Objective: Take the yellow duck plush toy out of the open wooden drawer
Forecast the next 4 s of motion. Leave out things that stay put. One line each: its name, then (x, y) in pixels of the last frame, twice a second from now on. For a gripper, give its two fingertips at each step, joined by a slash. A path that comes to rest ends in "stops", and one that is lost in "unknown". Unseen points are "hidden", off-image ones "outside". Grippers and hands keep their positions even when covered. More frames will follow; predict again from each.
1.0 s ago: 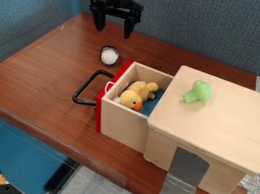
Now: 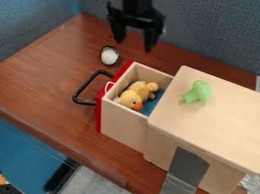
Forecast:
yellow duck plush toy: (136, 96) (136, 96) (136, 95) (136, 95) (136, 94) (130, 85) (110, 47) (71, 43) (57, 61)
black robot gripper: (119, 43)/(148, 52) (125, 67)/(151, 80) (127, 79)/(147, 91) (132, 85)/(139, 89) (132, 85)/(138, 88) (127, 77)/(132, 79) (103, 36)/(108, 38) (65, 34)/(70, 36) (51, 53)/(56, 55)

